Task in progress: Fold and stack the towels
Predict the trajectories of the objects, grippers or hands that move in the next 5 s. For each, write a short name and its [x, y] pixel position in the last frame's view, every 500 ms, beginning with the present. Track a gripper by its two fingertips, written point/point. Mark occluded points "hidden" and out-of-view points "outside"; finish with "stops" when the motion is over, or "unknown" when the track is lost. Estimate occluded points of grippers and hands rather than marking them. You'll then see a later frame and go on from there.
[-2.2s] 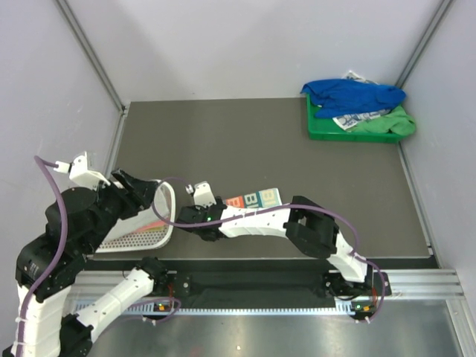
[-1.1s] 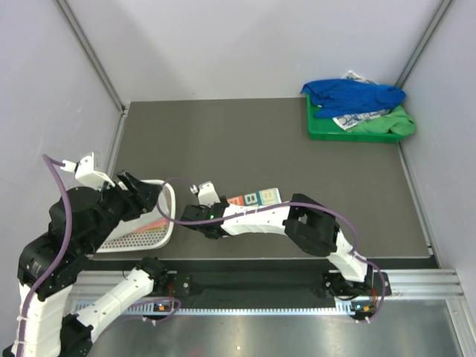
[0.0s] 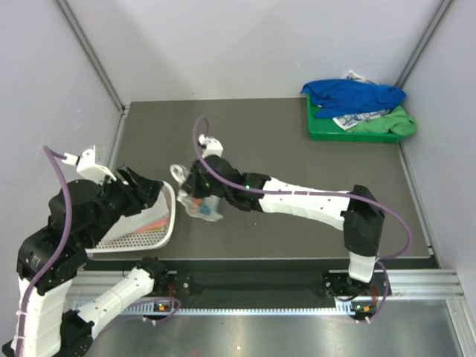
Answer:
multicolored lettered towel: [196, 196] [147, 190] [128, 201] [126, 209] [126, 213] stops
blue towel: [351, 97] [351, 97] [351, 97] [351, 97] [351, 97] [351, 97] [351, 97] [351, 97] [351, 97] [350, 96] [346, 88]
robot's left gripper: [147, 186]/[161, 181] [142, 187]/[156, 182] [144, 190]/[158, 185] [146, 190]/[159, 186] [148, 192]/[161, 188] [162, 177]/[175, 173] [213, 174]/[226, 171] [218, 177]/[230, 176] [219, 180]/[232, 179] [219, 180]/[231, 179] [213, 174]/[226, 173]
robot's right gripper: [183, 186]/[184, 186] [132, 189]/[133, 189] [109, 202]/[110, 202] [108, 205]/[108, 205] [102, 208]/[117, 209] [152, 183]/[169, 182] [303, 83]/[321, 91] [334, 106]/[345, 116] [343, 99]/[348, 106] [345, 104]/[345, 104] [352, 76]/[352, 76]

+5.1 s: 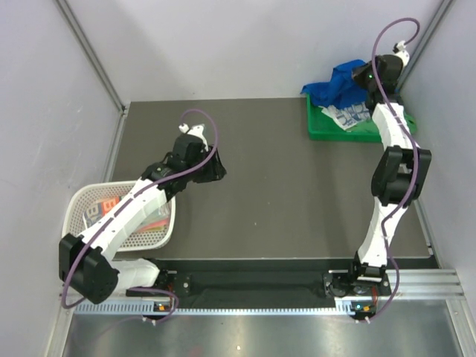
blue towel: [345, 87] [318, 109] [272, 157] [255, 210] [250, 227] [246, 228] [246, 228] [244, 225] stops
robot's left gripper: [212, 173]/[225, 172] [202, 170]/[215, 168] [183, 166]/[196, 161] [201, 177]/[213, 171] [220, 180]/[232, 175] [226, 169]/[236, 166] [231, 164]/[231, 164] [208, 170]/[208, 170] [203, 172]/[203, 172] [200, 180]/[211, 177] [205, 179]/[209, 177]
robot's right gripper: [353, 71]/[353, 71] [313, 76]/[313, 76] [242, 181]/[242, 181] [225, 266]/[225, 266] [234, 252]/[244, 237] [276, 174]/[290, 173] [278, 167]/[290, 168] [278, 165]/[290, 166] [271, 152]/[283, 151] [273, 159]/[284, 157] [267, 165]/[277, 163]

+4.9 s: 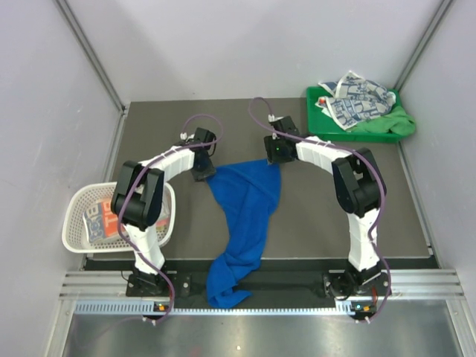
blue towel: [242, 222] [242, 218] [240, 208] [247, 181] [254, 153] [258, 137] [259, 134] [263, 138] [254, 131] [251, 132] [254, 128]
robot's left gripper: [203, 180]/[210, 178] [209, 176]/[209, 176] [204, 152]/[204, 152] [191, 98]/[191, 98] [180, 87]/[180, 87] [175, 83]/[175, 83] [166, 72]/[166, 72] [163, 70]/[163, 70] [193, 43]/[193, 43] [209, 52]/[209, 52] [207, 60]/[207, 60]
robot's right gripper: [268, 163]/[279, 161] [271, 164]/[273, 164] [277, 145]/[277, 145] [296, 99]/[296, 99] [332, 80]/[332, 80] [339, 83]/[339, 83] [355, 78]/[355, 78] [362, 73]/[362, 73] [316, 47]/[316, 47] [292, 44]/[292, 44] [287, 52]/[287, 52]

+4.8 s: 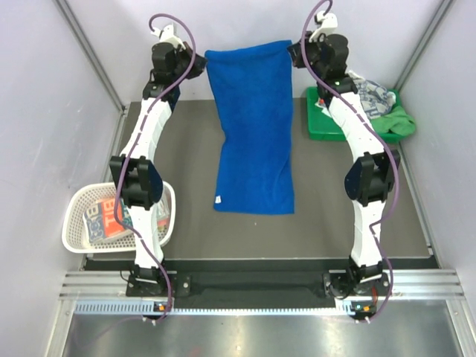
blue towel: [254, 128] [254, 128] [254, 127] [255, 126] [256, 125] [257, 131] [258, 140] [257, 158] [256, 168] stops
robot's left gripper: [206, 60]/[206, 60] [204, 73]/[204, 73] [202, 60]/[202, 60] [199, 50]/[199, 50] [203, 57]/[203, 57] [206, 63]/[206, 63] [212, 88]/[212, 88] [211, 114]/[211, 114] [212, 140]/[212, 140] [213, 152]/[213, 152] [213, 159]/[213, 159]
robot's right gripper: [288, 48]/[288, 48] [289, 60]/[289, 60] [291, 48]/[291, 48] [292, 48]/[292, 48] [298, 40]/[298, 40] [297, 62]/[297, 62] [303, 74]/[303, 74] [299, 115]/[299, 115] [294, 145]/[294, 145] [295, 155]/[295, 155] [297, 162]/[297, 162]

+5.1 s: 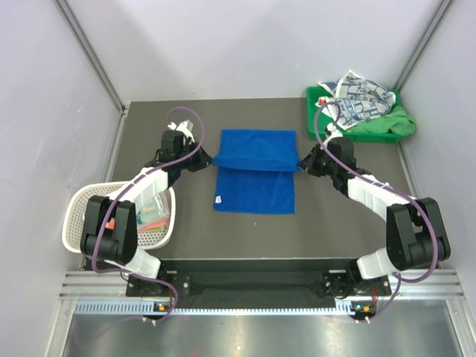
robot's left gripper: [213, 161]/[213, 161] [212, 169]/[212, 169] [212, 181]/[212, 181] [212, 187]/[212, 187] [210, 190]/[211, 190] [208, 200]/[212, 199] [219, 184]/[223, 183] [236, 184]/[240, 184] [232, 197]/[236, 196] [226, 202]/[229, 201] [221, 206]/[225, 205]
robot's right gripper: [298, 165]/[298, 165] [297, 174]/[297, 174] [296, 185]/[296, 185] [294, 193]/[294, 193] [293, 193]/[294, 193] [292, 204]/[298, 206] [295, 195]/[301, 196] [287, 205]/[291, 205] [289, 210]/[293, 210] stops

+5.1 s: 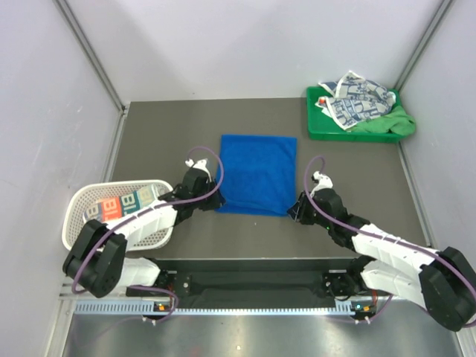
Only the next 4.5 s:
robot's left gripper: [220, 202]/[225, 201] [221, 189]/[225, 188] [219, 197]/[224, 196] [216, 206]/[220, 205] [213, 184]/[223, 182] [214, 147]/[225, 145] [220, 136]/[230, 135] [220, 135]/[230, 133] [214, 138]/[226, 136] [214, 143]/[226, 142]
robot's right gripper: [288, 210]/[293, 211] [290, 211]/[295, 211] [292, 211]/[297, 212] [292, 214]/[298, 214] [291, 185]/[298, 186] [291, 139]/[299, 141] stops

